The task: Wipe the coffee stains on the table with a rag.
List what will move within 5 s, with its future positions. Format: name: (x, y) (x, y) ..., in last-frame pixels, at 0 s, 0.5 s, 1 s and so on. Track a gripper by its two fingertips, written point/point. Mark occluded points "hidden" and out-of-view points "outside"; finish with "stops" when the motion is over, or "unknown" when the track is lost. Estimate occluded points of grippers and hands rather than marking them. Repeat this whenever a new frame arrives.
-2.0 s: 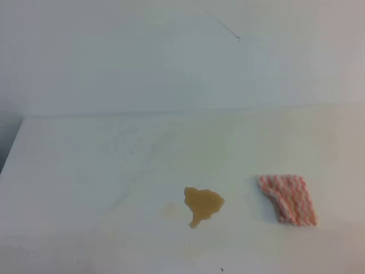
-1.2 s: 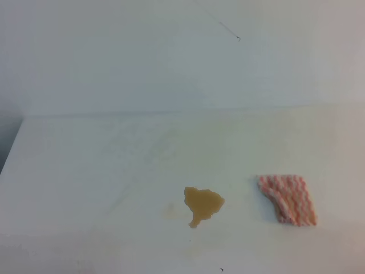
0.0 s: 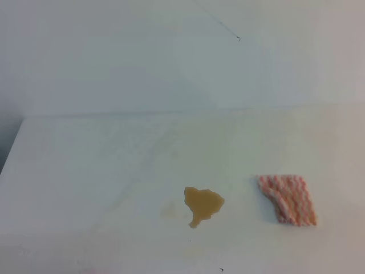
pink and white striped rag: (290, 199) (290, 199) (290, 199) (290, 199) (290, 199) (290, 199) (290, 199) (290, 199) (285, 195) (270, 186) (233, 185)
robot's right gripper: outside outside outside outside outside (301, 173)/(331, 162) (288, 193)/(319, 184) (284, 206)/(314, 198) (288, 206)/(300, 202) (273, 188)/(274, 187) (240, 187)/(241, 186)

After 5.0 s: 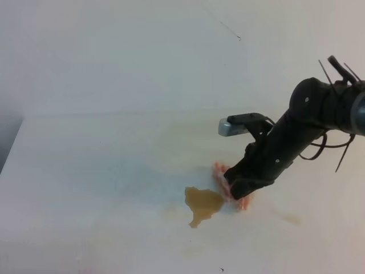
pink and white striped rag: (233, 185) (218, 190) (208, 199) (198, 209) (185, 198) (177, 205) (176, 227) (195, 208) (214, 196) (217, 221) (240, 244)
robot's right gripper: (240, 187)/(241, 186) (216, 194)/(217, 193) (210, 201)/(211, 200) (206, 221)/(207, 220) (193, 209)/(194, 209) (180, 207)/(181, 206) (185, 234)/(185, 234) (213, 211)/(214, 211) (231, 185)/(231, 185) (236, 211)/(236, 211) (255, 250)/(255, 250)

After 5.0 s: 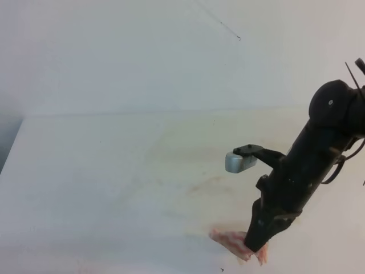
pink and white striped rag: (240, 244) (233, 248) (224, 170) (267, 148) (289, 174) (282, 181) (275, 188) (270, 194) stops
robot's right gripper: (255, 250)/(255, 250) (250, 254)/(250, 254) (241, 171)/(241, 171) (279, 143)/(279, 143) (292, 160)/(297, 159) (280, 143)/(299, 136) (335, 68)/(336, 68) outside outside outside outside

